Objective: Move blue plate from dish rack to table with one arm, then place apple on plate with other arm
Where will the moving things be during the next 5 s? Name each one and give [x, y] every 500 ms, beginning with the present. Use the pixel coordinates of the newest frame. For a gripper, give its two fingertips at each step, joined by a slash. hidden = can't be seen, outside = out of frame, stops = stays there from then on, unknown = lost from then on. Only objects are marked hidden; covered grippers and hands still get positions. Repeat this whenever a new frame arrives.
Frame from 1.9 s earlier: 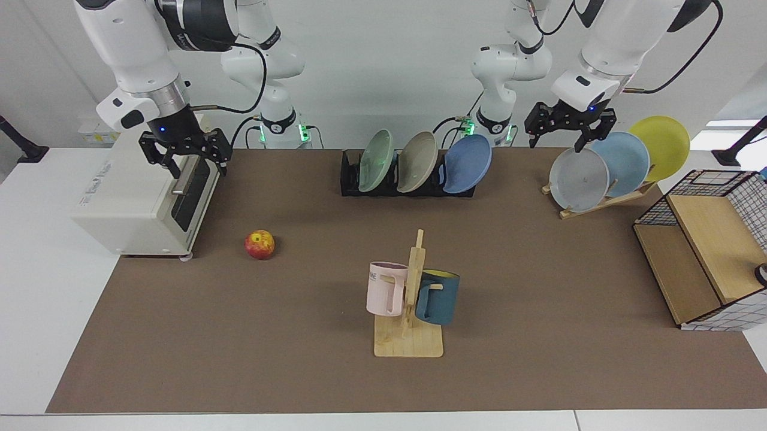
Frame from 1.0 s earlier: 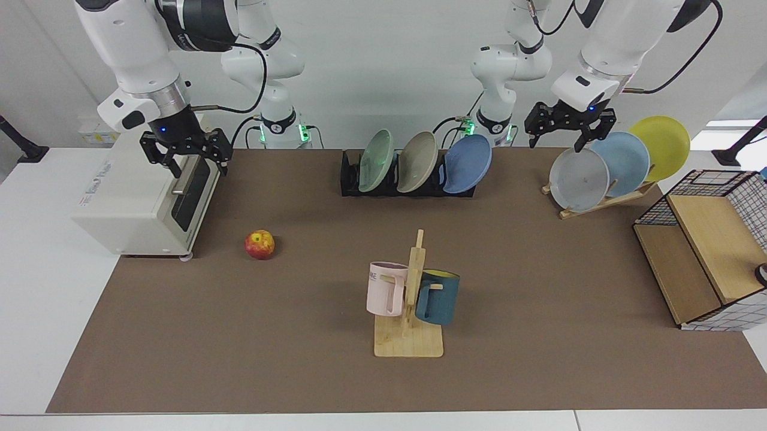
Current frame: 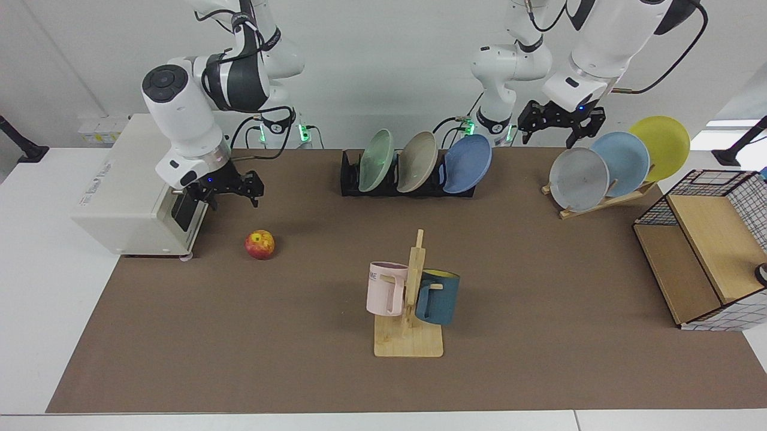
blue plate: [466, 164] [466, 164] [466, 164] [464, 163] [468, 157] [485, 157] [478, 196] [457, 219] [440, 231] [418, 237] [410, 243]
red apple: [260, 244] [260, 244] [260, 244] [260, 244] [260, 244] [260, 244] [258, 244] [250, 228] [243, 212] [235, 192] [242, 189]
robot's left gripper: [514, 141]/[553, 144] [488, 153]/[520, 157] [467, 153]/[497, 158] [476, 156]/[480, 157] [483, 148]/[487, 148] [504, 146]/[509, 146] [499, 191]/[503, 192] [479, 218]/[482, 220] [453, 230]/[456, 232] [434, 234]/[443, 238] [436, 235]/[453, 240]
robot's right gripper: [222, 217]/[259, 214] [229, 231]/[264, 228] [243, 247]/[277, 243] [245, 249]/[278, 246] [247, 249]/[278, 246] [250, 250]/[276, 247] [249, 250]/[275, 248] [241, 238]/[269, 235] [231, 211]/[261, 208] [223, 198]/[254, 195] [231, 198]/[262, 194]

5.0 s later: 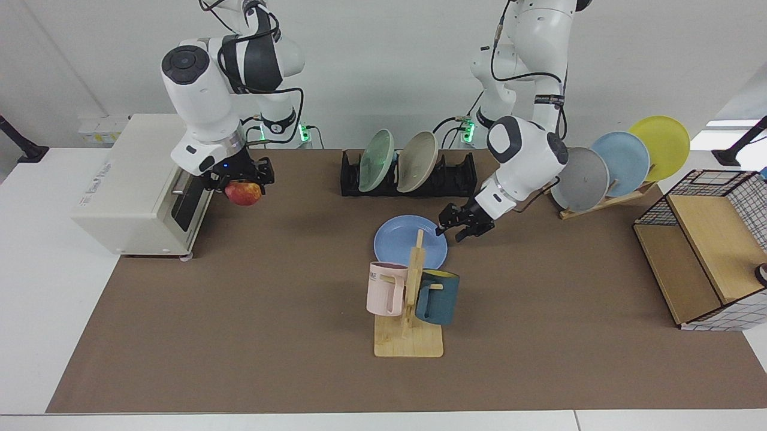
red apple: [243, 189] [281, 184] [323, 179] [372, 188] [410, 212] [406, 226] stops
robot's left gripper: [437, 235]/[456, 240] [490, 200]/[516, 205] [513, 171]/[552, 174] [530, 155]/[572, 157] [537, 154]/[578, 157] [541, 154]/[582, 157] stops
robot's right gripper: [233, 198]/[264, 194] [268, 192]/[299, 189] [312, 185]/[342, 184] [359, 193]/[387, 195] [396, 215]/[423, 219] [396, 228]/[421, 233] [395, 231]/[419, 236] [394, 223]/[425, 230] [372, 218]/[407, 221] [302, 222]/[339, 221] [223, 218]/[262, 212]

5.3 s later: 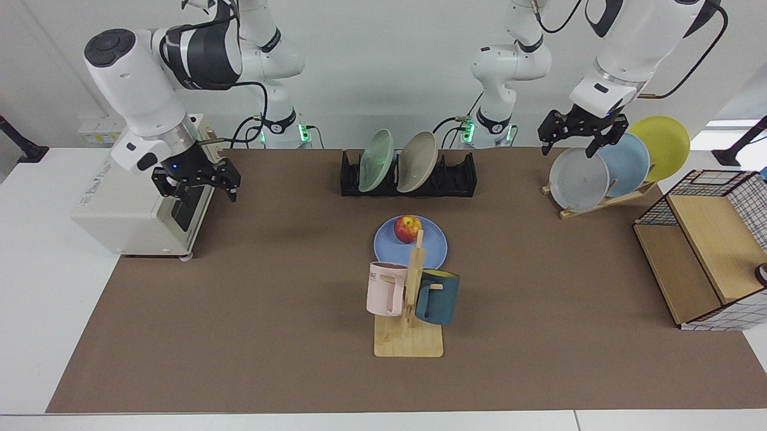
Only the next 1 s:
robot's right gripper: [193, 206]/[234, 201] [180, 186]/[223, 180] [191, 184]/[233, 179]

